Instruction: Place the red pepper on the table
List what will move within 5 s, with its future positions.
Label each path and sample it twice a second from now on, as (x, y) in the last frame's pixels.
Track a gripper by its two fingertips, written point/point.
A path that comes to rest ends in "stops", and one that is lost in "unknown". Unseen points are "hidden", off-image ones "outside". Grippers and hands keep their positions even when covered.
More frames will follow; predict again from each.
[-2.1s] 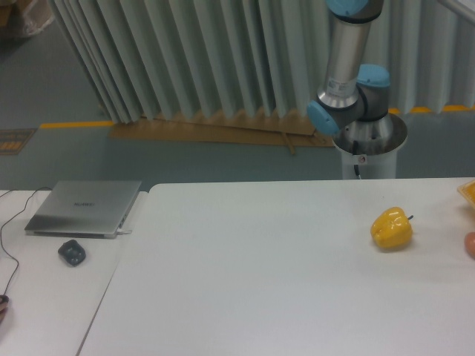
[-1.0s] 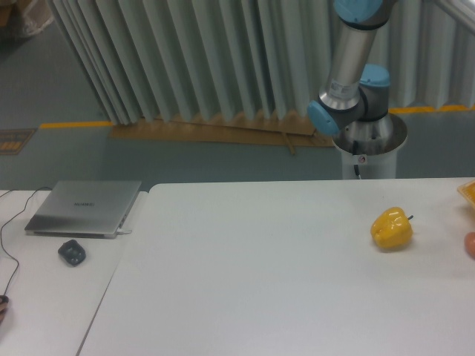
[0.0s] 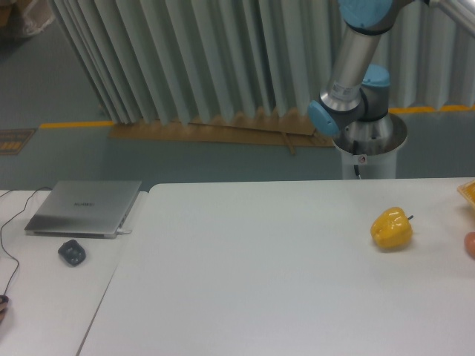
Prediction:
red bell pepper: hidden hidden hidden hidden hidden hidden hidden hidden (464, 227) (454, 241) (453, 254)
gripper: outside outside outside outside outside outside outside outside (462, 232)/(457, 217) (454, 246)/(449, 231) (452, 260)/(448, 244)

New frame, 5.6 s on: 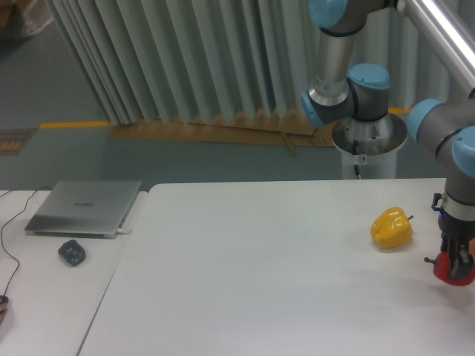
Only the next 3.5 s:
red bell pepper: (453, 269) (455, 280) (450, 279) (442, 274) stops
gripper: (453, 274)/(448, 258) (455, 288)/(450, 272) (456, 288)/(451, 270) (460, 293)/(450, 257) (462, 289)/(451, 253) outside/(465, 240) outside/(466, 221) outside

